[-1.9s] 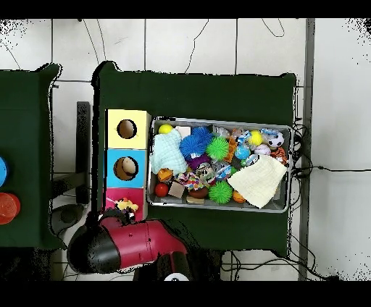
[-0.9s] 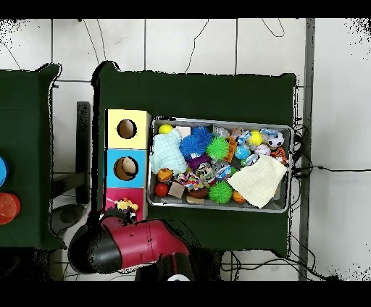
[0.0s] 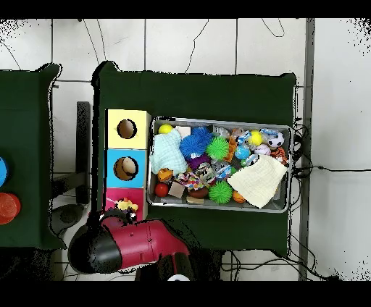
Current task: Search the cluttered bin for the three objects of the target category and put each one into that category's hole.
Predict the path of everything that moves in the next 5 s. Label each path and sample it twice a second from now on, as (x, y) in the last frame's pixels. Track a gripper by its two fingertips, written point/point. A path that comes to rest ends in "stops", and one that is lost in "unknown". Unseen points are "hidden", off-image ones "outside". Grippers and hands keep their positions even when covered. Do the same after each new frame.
gripper: (116, 208)/(129, 207) (120, 208)/(125, 207) (122, 207)/(122, 207) (122, 208)/(122, 208) (121, 213)/(121, 213) (123, 220)/(123, 220) (124, 223)/(124, 223) (123, 218)/(123, 218) (123, 217)/(123, 217) (124, 219)/(124, 219) (124, 221)/(124, 221)

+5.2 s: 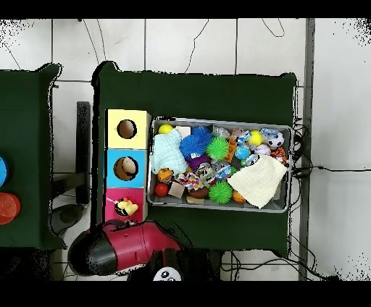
gripper: (124, 220)/(124, 220) (125, 220)/(125, 220) (126, 209)/(126, 209) (127, 201)/(127, 201) (127, 196)/(127, 196) (127, 197)/(127, 197) (127, 197)/(127, 197) (125, 196)/(125, 196) (124, 195)/(124, 195) (127, 200)/(127, 200) (129, 205)/(129, 205)

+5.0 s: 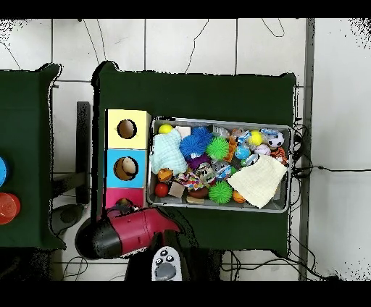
gripper: (129, 205)/(129, 205) (133, 202)/(133, 202) (136, 200)/(136, 200) (141, 185)/(141, 185) (137, 175)/(149, 175) (135, 172)/(149, 171) (145, 165)/(158, 165) (158, 161)/(171, 162) (163, 147)/(177, 148) (167, 136)/(180, 136) (177, 128)/(191, 127)

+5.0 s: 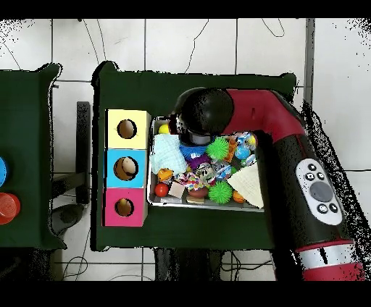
gripper: (178, 128)/(192, 127) (209, 118)/(222, 117) (227, 119)/(239, 116) (238, 122)/(251, 118) (250, 119)/(262, 114) (259, 114)/(269, 107) (267, 112)/(277, 103) (276, 107)/(286, 98) (285, 109)/(296, 101) (294, 114)/(305, 106) (282, 128)/(292, 120)

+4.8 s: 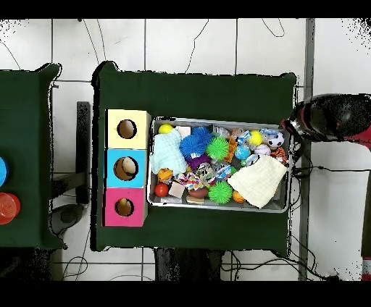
gripper: (287, 124)/(297, 115) (271, 138)/(280, 129) (265, 141)/(274, 133) (266, 141)/(275, 133) (265, 141)/(274, 132) (263, 143)/(272, 135) (273, 137)/(282, 129) (280, 138)/(289, 130) (282, 138)/(291, 131) (274, 146)/(282, 138) (268, 153)/(276, 145)

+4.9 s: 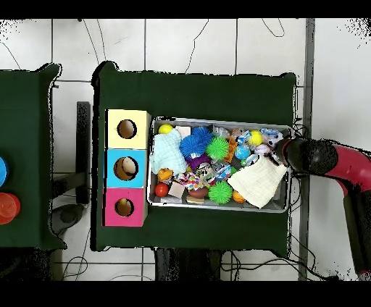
toy in blue and clear wrapper: (268, 135) (268, 135) (268, 135) (265, 134) (263, 133) (268, 131) (276, 129) (278, 128) (275, 129) (266, 135) (263, 133)
gripper: (269, 151)/(277, 143) (269, 152)/(276, 144) (267, 149)/(274, 141) (260, 146)/(267, 138) (260, 145)/(267, 137) (269, 143)/(275, 134) (279, 140)/(286, 130) (283, 138)/(289, 128) (279, 138)/(286, 128) (270, 141)/(276, 131) (265, 138)/(271, 128)

